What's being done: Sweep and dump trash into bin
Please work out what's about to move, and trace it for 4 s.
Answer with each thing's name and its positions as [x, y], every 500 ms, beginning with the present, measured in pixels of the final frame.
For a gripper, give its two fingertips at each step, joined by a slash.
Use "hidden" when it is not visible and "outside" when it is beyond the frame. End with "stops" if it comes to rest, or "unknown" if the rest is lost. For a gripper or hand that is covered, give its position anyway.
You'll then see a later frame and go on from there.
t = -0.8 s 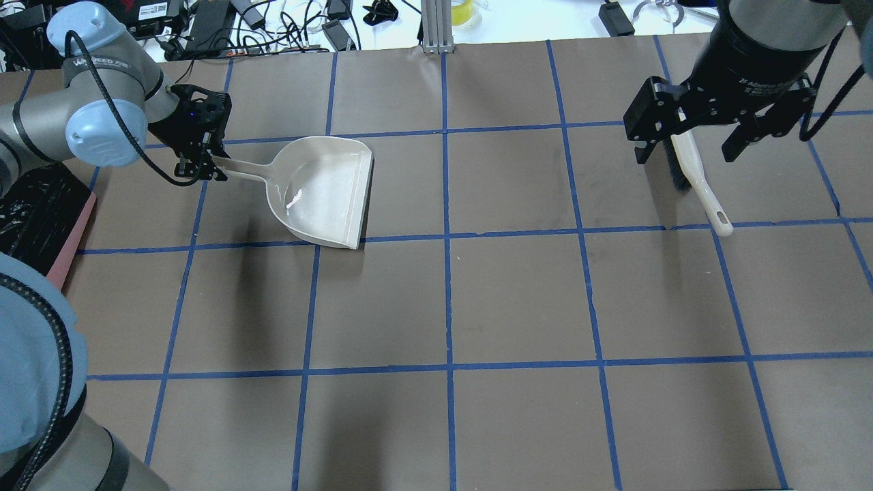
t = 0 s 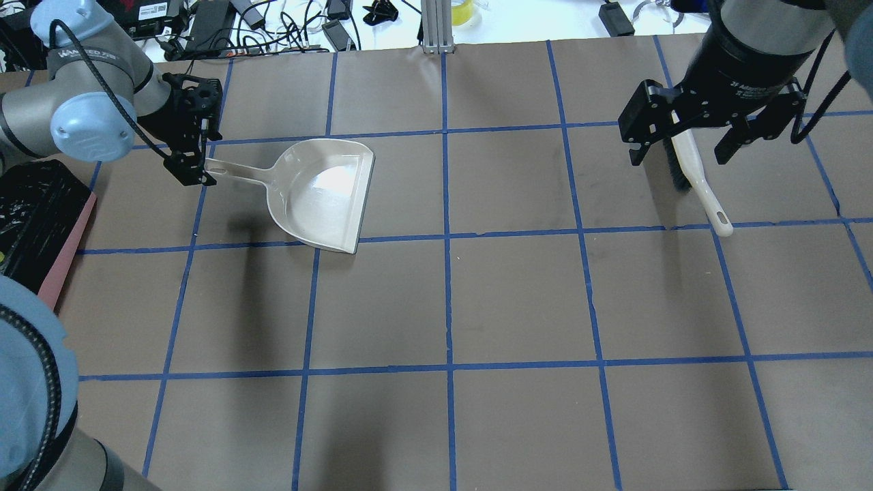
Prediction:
robot's left gripper: [219, 145]/[214, 186] [113, 163]/[115, 204] outside/[16, 236] outside [3, 152]/[38, 176] [46, 136]/[103, 151] [116, 138]/[187, 141] [176, 155]/[250, 144] [183, 160]/[258, 149]

